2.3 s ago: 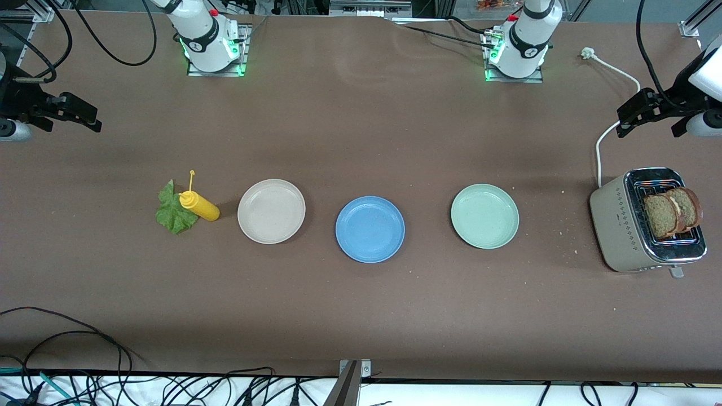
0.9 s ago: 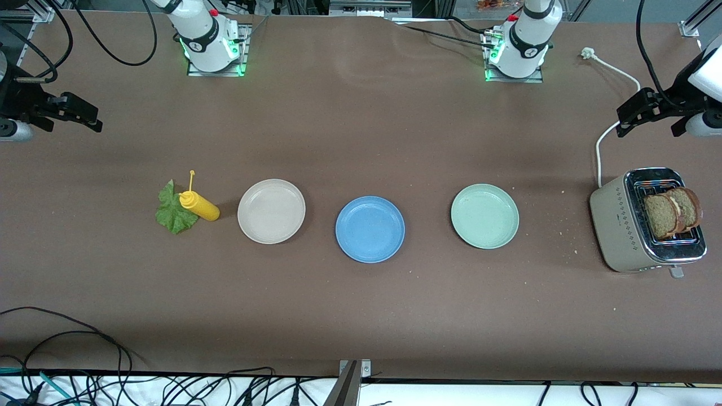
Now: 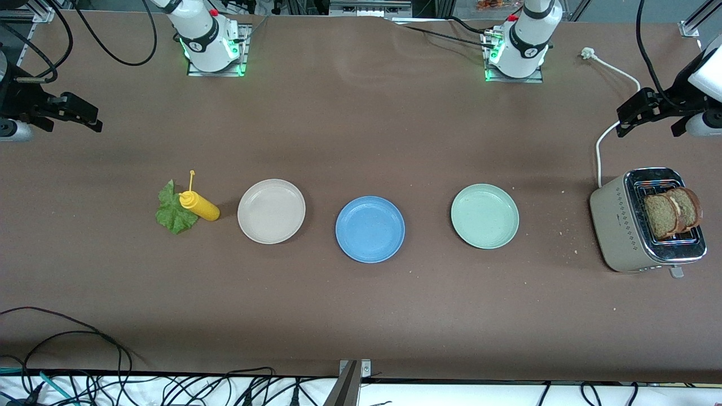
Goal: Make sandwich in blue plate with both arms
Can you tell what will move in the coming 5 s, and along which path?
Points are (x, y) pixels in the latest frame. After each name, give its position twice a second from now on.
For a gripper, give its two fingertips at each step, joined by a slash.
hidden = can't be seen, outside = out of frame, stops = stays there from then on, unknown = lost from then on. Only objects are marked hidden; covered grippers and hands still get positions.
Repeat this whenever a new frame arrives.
robot's left gripper: (620, 132)/(671, 132) (620, 132)/(671, 132) (621, 132)/(672, 132) (621, 129)/(671, 128) (622, 131)/(673, 130) (637, 131)/(688, 128) (643, 131)/(694, 128) (643, 131)/(694, 128) (643, 131)/(694, 127) (643, 131)/(694, 128) (643, 148)/(691, 144)

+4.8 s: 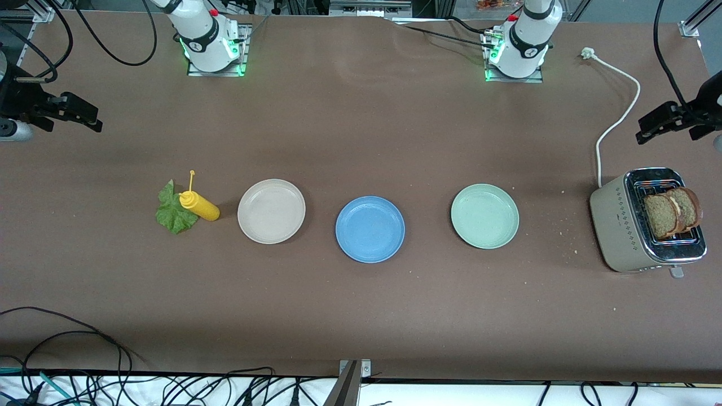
brown bread slice: (661, 215) (661, 215) (661, 215) (661, 215) (662, 215) (663, 215) (668, 213) (678, 209) (688, 205) (694, 201) (663, 201)
robot's left gripper: (640, 139)/(690, 135) (645, 163)/(692, 160) (644, 193)/(686, 190) (650, 202)/(689, 197) (653, 208)/(691, 201) (648, 214)/(683, 207) (648, 214)/(678, 208) (664, 211)/(670, 210) (688, 200)/(693, 200) (718, 181)/outside (705, 187)/(710, 188)

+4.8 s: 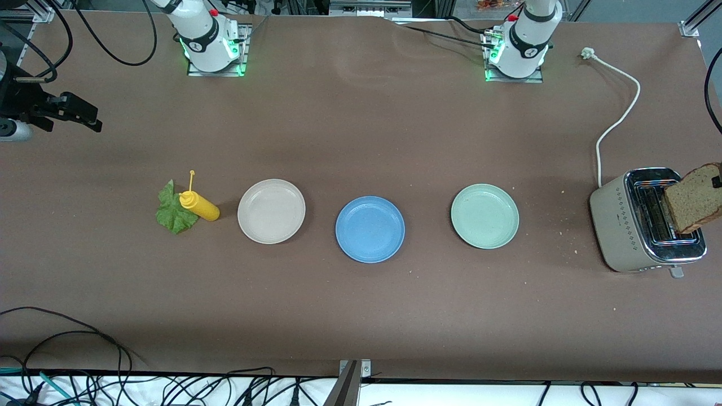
brown bread slice: (696, 198) (628, 205) (554, 211) (460, 216) (399, 214) (369, 216) (365, 220) (360, 223) (366, 229) (371, 230) (373, 229)
robot's left gripper: (717, 182)/(721, 182) (672, 193)/(676, 194) (566, 195)/(570, 195) (463, 208)/(466, 208) (404, 203)/(407, 203) (373, 207)/(376, 207) (369, 209)/(371, 209) (364, 214)/(367, 214) (372, 225)/(382, 223) (375, 236)/(402, 230) (396, 245)/(425, 241)
robot's right gripper: (52, 127)/(98, 128) (52, 127)/(97, 128) (52, 125)/(97, 126) (52, 124)/(97, 125) (52, 124)/(97, 125) (52, 124)/(97, 125) (53, 123)/(98, 124) (54, 122)/(98, 123) (60, 119)/(104, 120) (68, 124)/(110, 125) (73, 148)/(113, 150)

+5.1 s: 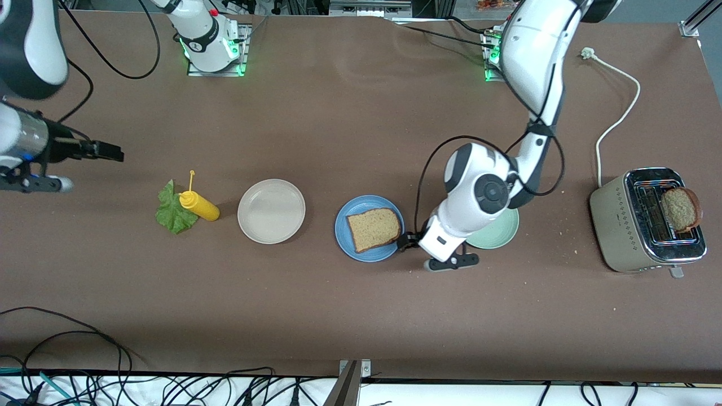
green lettuce leaf: (175, 210) (175, 210) (175, 210) (175, 212) (173, 213) (165, 217) (154, 208) (190, 196) (239, 184) (304, 196) (332, 209)
robot's left gripper: (403, 248)/(433, 245) (476, 246)/(506, 238) (547, 186)/(586, 178) (590, 154)/(632, 143) (589, 151)/(632, 139) (593, 151)/(636, 139) stops
robot's right gripper: (82, 156)/(121, 158) (108, 188)/(142, 186) (136, 195)/(166, 193) (153, 199)/(180, 197) (164, 202)/(172, 201) (154, 205)/(159, 205) (127, 194)/(134, 193) (167, 182)/(174, 181) (235, 166)/(236, 166) (293, 176)/(294, 176) (360, 195)/(361, 195)

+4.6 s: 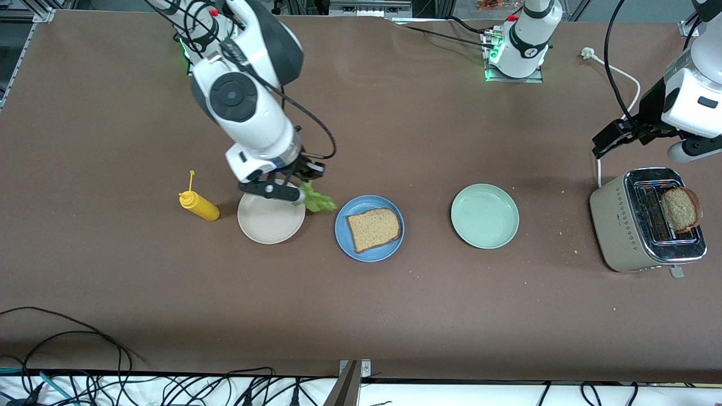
green lettuce leaf: (315, 198) (335, 211) (354, 223) (365, 229) stops
robot's right gripper: (304, 178)/(306, 178) (362, 200)/(363, 200) (361, 217)/(362, 217) (348, 211)/(370, 212) (301, 185)/(337, 185) (194, 182)/(234, 173) (112, 168)/(148, 151) (117, 188)/(135, 162) (154, 212)/(160, 182) (176, 218)/(179, 187) (185, 218)/(187, 188)

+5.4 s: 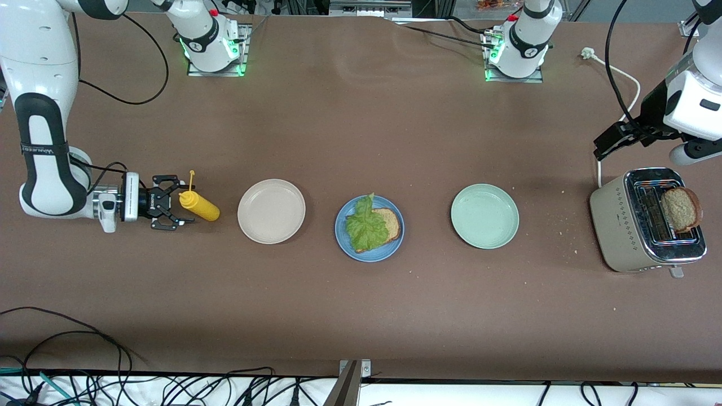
yellow mustard bottle: (200, 205) (200, 206) (208, 209) (231, 214) (261, 216) (275, 214) (283, 213) (268, 209) (242, 205) (218, 201) (205, 199)
robot's left gripper: (598, 155)/(640, 143) (600, 156)/(642, 143) (600, 156)/(642, 143) (600, 156)/(642, 143) (605, 157)/(646, 143) (603, 157)/(645, 143) (603, 157)/(645, 143) (600, 156)/(642, 143) (605, 158)/(647, 145) (623, 167)/(668, 154) (656, 189)/(701, 182)
robot's right gripper: (195, 219)/(195, 188) (205, 213)/(205, 196) (212, 208)/(212, 204) (229, 216)/(229, 214) (275, 219)/(275, 217) (299, 214)/(298, 212) (301, 215)/(301, 213) (291, 209)/(291, 207) (256, 206)/(255, 203) (218, 197)/(217, 195) (211, 197)/(210, 195)

